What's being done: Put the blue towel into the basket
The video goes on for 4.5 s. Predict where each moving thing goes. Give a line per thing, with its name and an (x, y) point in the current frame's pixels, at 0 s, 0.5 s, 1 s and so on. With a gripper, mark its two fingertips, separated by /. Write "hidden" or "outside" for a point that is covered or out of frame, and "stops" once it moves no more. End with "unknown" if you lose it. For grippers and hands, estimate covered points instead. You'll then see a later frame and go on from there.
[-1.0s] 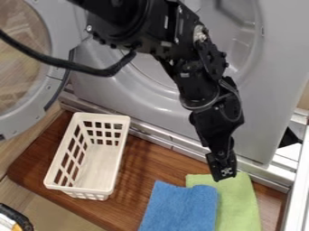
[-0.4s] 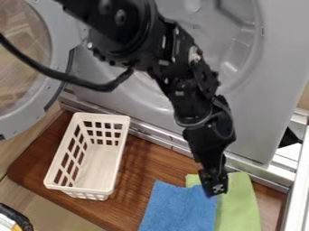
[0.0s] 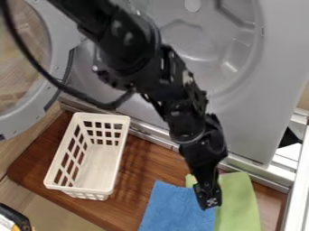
blue towel: (179, 211) (179, 211) (179, 211) (177, 210) (156, 188) (130, 160) (106, 150) (88, 165) (86, 169) (89, 169)
black robot gripper: (209, 208)/(200, 184) (201, 221)/(193, 197) (194, 228)/(189, 209) (192, 226)/(190, 216) (168, 196)/(165, 188) (137, 159)/(135, 153) (113, 143)/(110, 138) (97, 159)/(94, 154) (103, 172)/(96, 163) (108, 166)/(96, 152)

